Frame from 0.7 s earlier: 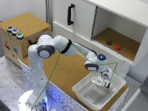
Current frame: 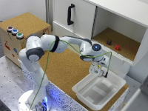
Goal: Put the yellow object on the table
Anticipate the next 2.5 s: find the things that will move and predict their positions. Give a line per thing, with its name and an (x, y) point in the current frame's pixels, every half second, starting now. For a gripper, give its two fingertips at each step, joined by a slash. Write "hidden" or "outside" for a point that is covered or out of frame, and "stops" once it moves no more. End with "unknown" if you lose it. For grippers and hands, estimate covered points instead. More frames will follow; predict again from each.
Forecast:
yellow cube: (99, 67) (93, 63) hidden hidden hidden (81, 71)
gripper: (101, 66)/(98, 65) (94, 63)/(91, 62) (88, 65)/(85, 64) (85, 67)/(82, 66) (85, 67)/(82, 65) (88, 64)/(81, 61)

